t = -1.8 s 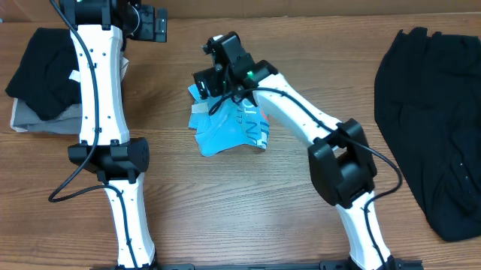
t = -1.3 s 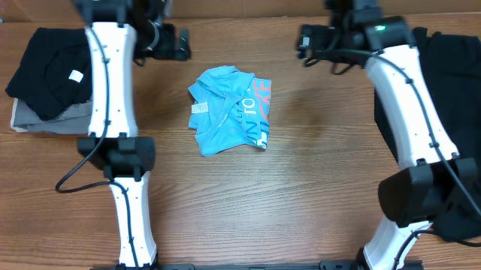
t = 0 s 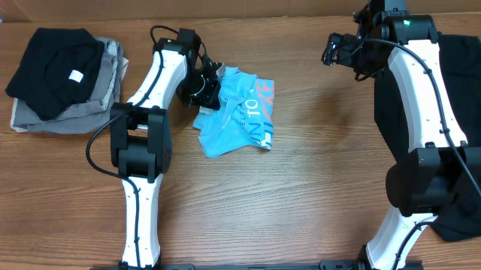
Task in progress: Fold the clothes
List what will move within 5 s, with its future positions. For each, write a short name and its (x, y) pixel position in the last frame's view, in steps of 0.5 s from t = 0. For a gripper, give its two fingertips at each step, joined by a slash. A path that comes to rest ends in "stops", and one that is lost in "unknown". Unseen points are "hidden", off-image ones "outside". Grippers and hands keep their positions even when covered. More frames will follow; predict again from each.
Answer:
light blue printed t-shirt: (236, 111) (187, 49) (115, 27) (58, 16) (68, 48) (63, 62) (61, 68) stops
robot's left gripper: (217, 107)/(218, 107) (179, 36)/(179, 36) (69, 7)/(70, 6) outside (39, 51)/(39, 50) (16, 113)/(44, 87) (15, 45)/(52, 35) (39, 58)/(72, 52) (46, 71)/(82, 63) (18, 46)/(60, 37) (17, 47)/(55, 27)
robot's right gripper: (323, 60)/(357, 69) (323, 59)/(357, 68) (323, 59)/(357, 68) (323, 62)/(357, 71) (322, 62)/(356, 71) (322, 62)/(356, 71) (319, 67)/(353, 76) (320, 67)/(351, 76) (319, 65)/(352, 74) (340, 34)/(380, 43) (381, 62)/(434, 67)

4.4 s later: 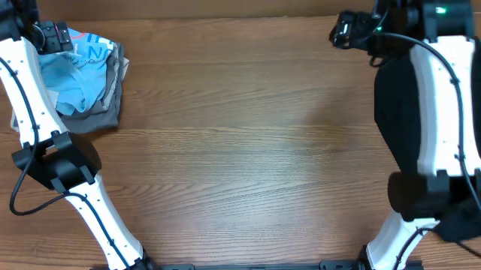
robot's left gripper: (24, 49)/(64, 41) (17, 46)/(55, 28) stops
robot's right gripper: (332, 39)/(370, 47) (365, 52)/(413, 58) (401, 77)/(460, 81) (396, 72)/(454, 77) (398, 70)/(454, 72) (366, 116)/(407, 115) (355, 144)/(392, 144) (357, 146)/(393, 148) (348, 151)/(383, 153) stops

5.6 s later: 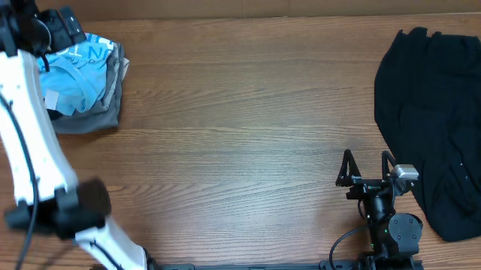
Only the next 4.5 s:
robot's left gripper: (34, 52)/(78, 33) (134, 96)/(180, 95) (140, 72)/(185, 71) (118, 110)/(162, 112) (119, 148)/(161, 149) (129, 159)/(167, 158) stops

